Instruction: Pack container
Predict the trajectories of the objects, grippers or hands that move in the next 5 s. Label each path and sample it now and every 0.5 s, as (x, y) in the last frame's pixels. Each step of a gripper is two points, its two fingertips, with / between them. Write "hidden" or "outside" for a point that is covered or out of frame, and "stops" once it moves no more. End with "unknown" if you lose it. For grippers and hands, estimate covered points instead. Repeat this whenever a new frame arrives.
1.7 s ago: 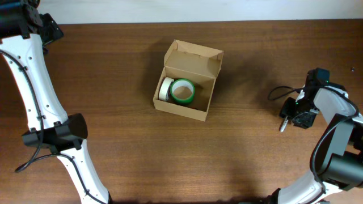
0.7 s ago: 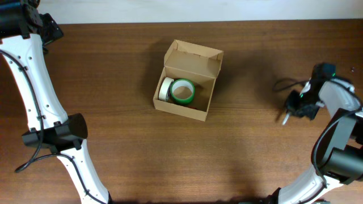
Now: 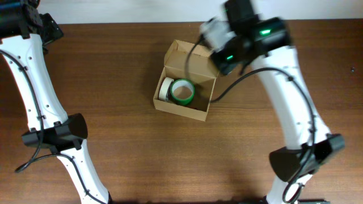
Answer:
robot's left gripper: (18, 51)/(49, 35) (18, 51)/(49, 35) (18, 51)/(49, 35) (18, 51)/(49, 35) (18, 51)/(49, 35) (18, 51)/(49, 35) (18, 51)/(49, 35) (48, 32)/(61, 23) (95, 56)/(96, 56) (116, 59)/(120, 57) (120, 60)/(125, 57)
robot's right gripper: (217, 60)/(217, 60) (188, 90)/(188, 90) (186, 103)/(186, 103) (185, 109)/(188, 103) (183, 98)/(187, 91) (208, 32)/(221, 25) (269, 36)/(284, 37) (276, 68)/(286, 70) (253, 80)/(253, 80) (222, 70)/(222, 70) (211, 60)/(211, 60)

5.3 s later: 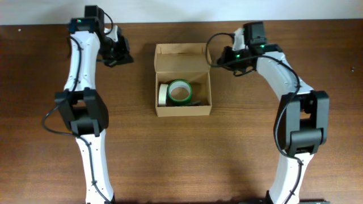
cardboard box with hinged lid: (183, 80) (183, 80) (183, 77) (182, 73) (180, 74) (180, 80) (181, 89) (182, 93) stops
robot's left gripper: (135, 59)/(135, 59) (153, 63)/(153, 63) (159, 52)/(159, 52) (159, 42)/(159, 42) (158, 28)/(158, 28) (159, 47)/(159, 47) (159, 46)/(159, 46) (146, 36)/(146, 36) (112, 70)/(112, 70) (142, 78)/(142, 78) (163, 85)/(163, 85)
robot's right gripper: (220, 62)/(220, 62) (213, 67)/(213, 67) (208, 60)/(208, 60) (206, 52)/(206, 52) (202, 44)/(202, 44) (199, 49)/(199, 49) (205, 55)/(205, 55) (204, 71)/(204, 71) (231, 62)/(231, 62) (214, 82)/(214, 82) (211, 87)/(211, 87)

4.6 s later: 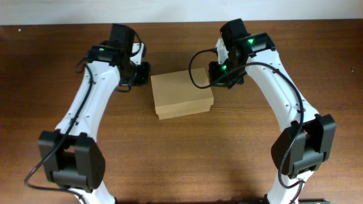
robot's left gripper: (146, 80)/(146, 80) (164, 85)/(164, 85) (164, 89)/(164, 89) (156, 44)/(157, 44) (91, 9)/(129, 10) (76, 12)/(123, 13) stops
robot's right gripper: (213, 84)/(213, 84) (211, 90)/(211, 90) (211, 94)/(211, 94) (238, 53)/(238, 53) (279, 8)/(297, 7) (316, 13)/outside (305, 21)/(360, 20) (347, 2)/outside (300, 92)/(342, 99) (272, 119)/(305, 121) (266, 124)/(296, 127)

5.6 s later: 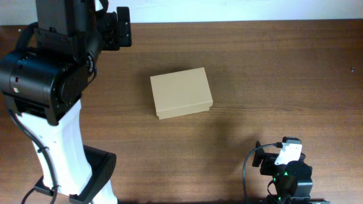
robot's left gripper: (75, 13)/(123, 13) (75, 13)/(123, 13) outside outside (26, 95)/(71, 80) (61, 126)/(95, 113) (57, 134)/(88, 118) (66, 138)/(96, 124) stops

